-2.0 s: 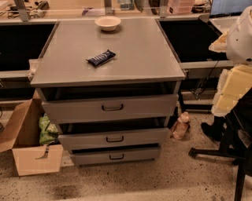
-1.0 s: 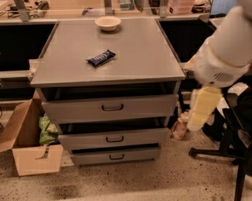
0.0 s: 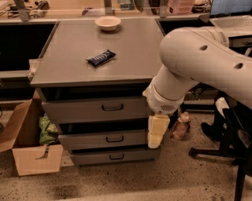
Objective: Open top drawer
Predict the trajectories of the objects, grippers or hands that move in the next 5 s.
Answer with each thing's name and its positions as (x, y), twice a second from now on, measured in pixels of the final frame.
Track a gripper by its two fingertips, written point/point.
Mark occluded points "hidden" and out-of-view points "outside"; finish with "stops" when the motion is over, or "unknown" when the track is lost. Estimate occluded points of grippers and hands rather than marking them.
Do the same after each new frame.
gray drawer with black handle: (110, 101) (110, 101) (110, 101) (110, 101) (110, 101) (110, 101) (110, 101) (110, 103) (110, 107) (110, 111) (110, 112)
robot gripper with yellow fingers: (153, 146)/(143, 93) (150, 130)/(143, 84) (149, 128)/(144, 86) (149, 130)/(144, 90) (148, 131)/(143, 93) (148, 128)/(144, 93) (148, 126)/(144, 93) (146, 122)/(145, 109) (146, 123)/(145, 113) (146, 125)/(145, 116) (146, 126)/(145, 117)

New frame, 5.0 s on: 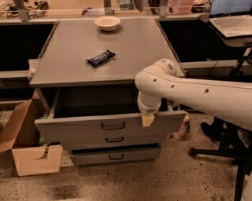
gray drawer with black handle: (110, 112) (110, 111) (110, 110) (110, 111) (110, 111) (111, 114) (111, 120) (111, 121) (111, 121) (111, 122) (111, 124)
robot gripper with yellow fingers: (146, 126)/(145, 117) (146, 127)/(144, 111) (147, 135)/(143, 100) (148, 140)/(142, 102) (151, 151)/(140, 110) (148, 142)/(143, 122) (147, 141)/(143, 125) (151, 152)/(139, 116) (153, 157)/(140, 118) (153, 158)/(143, 125) (152, 158)/(145, 132)

